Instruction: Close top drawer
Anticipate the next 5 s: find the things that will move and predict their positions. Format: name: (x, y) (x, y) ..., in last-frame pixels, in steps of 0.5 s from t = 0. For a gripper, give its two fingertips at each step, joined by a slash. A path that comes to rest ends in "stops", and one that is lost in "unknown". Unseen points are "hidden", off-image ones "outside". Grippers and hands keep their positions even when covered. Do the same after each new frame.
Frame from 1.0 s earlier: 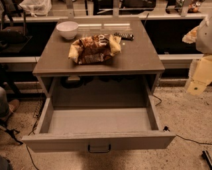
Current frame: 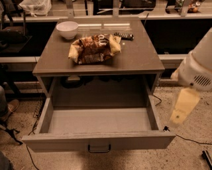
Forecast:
gray drawer with black handle: (99, 114) (99, 114) (99, 114) (99, 114) (99, 114) (99, 114) (99, 102) (99, 100) (99, 100) (99, 94) (99, 90)
robot gripper with yellow fingers: (174, 125)/(172, 77) (166, 153)/(173, 108) (160, 169)/(170, 129) (155, 169)/(165, 145) (147, 169)/(158, 157) (139, 169)/(139, 160) (118, 152)/(114, 147) (120, 148)/(116, 143) (125, 137)/(122, 132) (127, 131)/(124, 127) (126, 123)/(123, 119)

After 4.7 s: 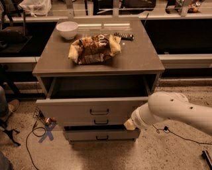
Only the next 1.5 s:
gray drawer with black handle: (99, 92) (99, 89) (99, 87) (99, 86)
robot gripper with yellow fingers: (128, 129)/(125, 125) (125, 120)/(122, 116) (123, 111)/(120, 107) (121, 105)/(119, 101)

